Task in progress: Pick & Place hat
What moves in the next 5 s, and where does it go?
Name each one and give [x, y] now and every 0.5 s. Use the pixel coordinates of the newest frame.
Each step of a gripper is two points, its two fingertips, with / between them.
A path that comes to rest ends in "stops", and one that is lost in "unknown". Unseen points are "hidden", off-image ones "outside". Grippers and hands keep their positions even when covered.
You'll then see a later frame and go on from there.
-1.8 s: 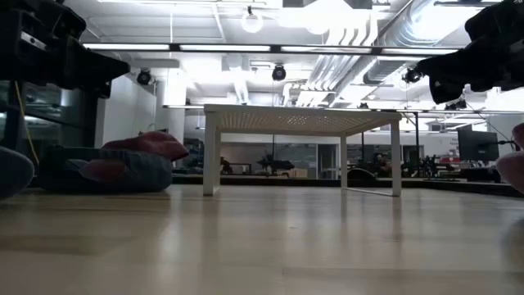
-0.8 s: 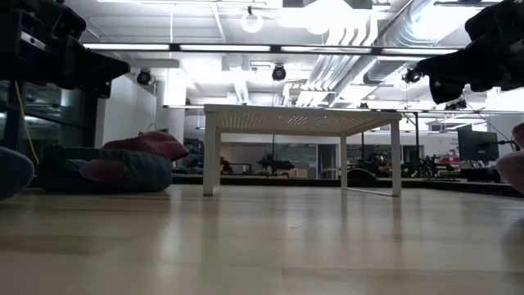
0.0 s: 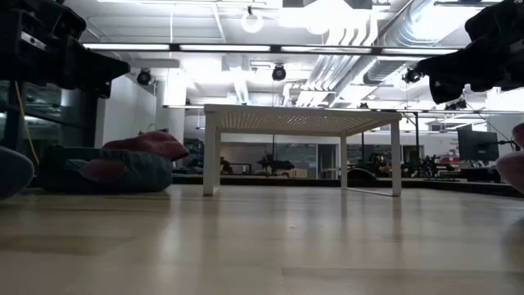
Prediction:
robot's right gripper: [421, 65]/[421, 65] [421, 65]/[421, 65] [421, 65]/[421, 65] [421, 63]/[421, 63] [405, 72]/[405, 72] [416, 51]/[416, 51] [414, 42]/[414, 42] [429, 62]/[429, 62] [453, 87]/[441, 92] [486, 144]/[451, 149] [514, 132]/[473, 141]

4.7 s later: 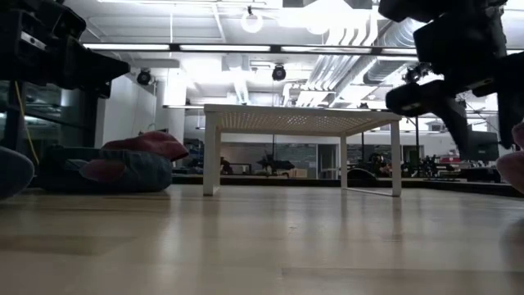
dark red hat: [518, 164] [518, 164] [518, 164] [519, 160] [512, 167] [465, 147] [393, 91] [337, 40] [325, 47] [324, 75] [326, 80]
robot's right gripper: [512, 148]/[472, 155] outside/[486, 163] outside/[505, 185] outside/[515, 192] outside [522, 133]/[522, 133] [456, 40]/[455, 41] [397, 35]/[397, 35] [377, 43]/[378, 43] [369, 65]/[370, 65] [367, 59]/[367, 58]

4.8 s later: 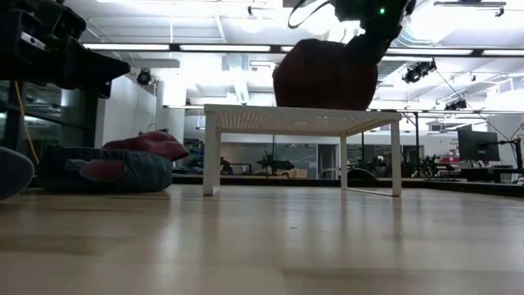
dark red hat: [325, 79] [327, 82] [329, 84] [332, 86] [331, 92] [325, 98] [321, 102] stops
robot's right gripper: [369, 64]/[369, 64] [365, 52]/[365, 52] [364, 53]/[364, 53] [371, 69]/[371, 68] [380, 80]/[377, 78] [357, 83]/[355, 82] [339, 79]/[340, 77] [378, 59]/[373, 56] [416, 47]/[404, 43] [434, 83]/[422, 70] [404, 90]/[398, 73]

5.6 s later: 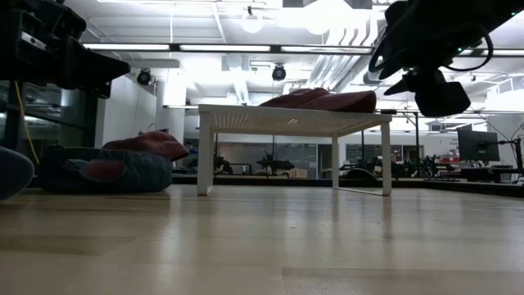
dark red hat: [321, 102] [321, 102] [321, 102] [321, 100] [318, 96] [309, 86] [309, 83] [308, 79] [295, 81] [273, 73] [241, 62]
robot's right gripper: [385, 96]/[381, 82] [374, 97]/[368, 84] [370, 102]/[364, 89] [361, 95]/[359, 92] [353, 82]/[353, 81] [347, 51]/[347, 50] [346, 51]/[346, 51] [346, 52]/[347, 51] [335, 59]/[335, 58] [318, 57]/[318, 57] [286, 30]/[286, 30]

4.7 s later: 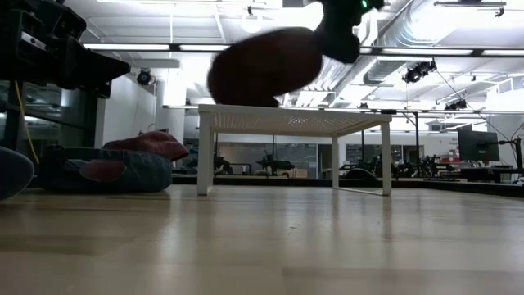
dark red hat: [264, 67] [233, 63] [250, 67] [290, 77] [305, 91] [320, 99] [325, 101] [332, 109] stops
robot's right gripper: [307, 40]/[307, 39] [274, 27]/[274, 26] [309, 38]/[309, 37] [334, 52]/[334, 51] [360, 81]/[360, 80] [381, 95]/[380, 93] [378, 106]/[377, 100] [376, 116]/[373, 105] [375, 116]/[373, 105] [373, 108]/[373, 108] [368, 96]/[368, 96]

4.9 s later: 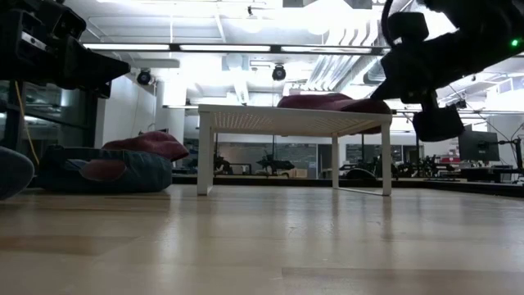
robot's right gripper: [370, 99]/[370, 99] [361, 90]/[361, 90] [372, 69]/[372, 68] [358, 80]/[361, 65] [323, 61]/[324, 51] outside outside [444, 89]/[434, 81] [396, 93]/[393, 81] [382, 104]/[381, 88] [377, 112]/[375, 96]

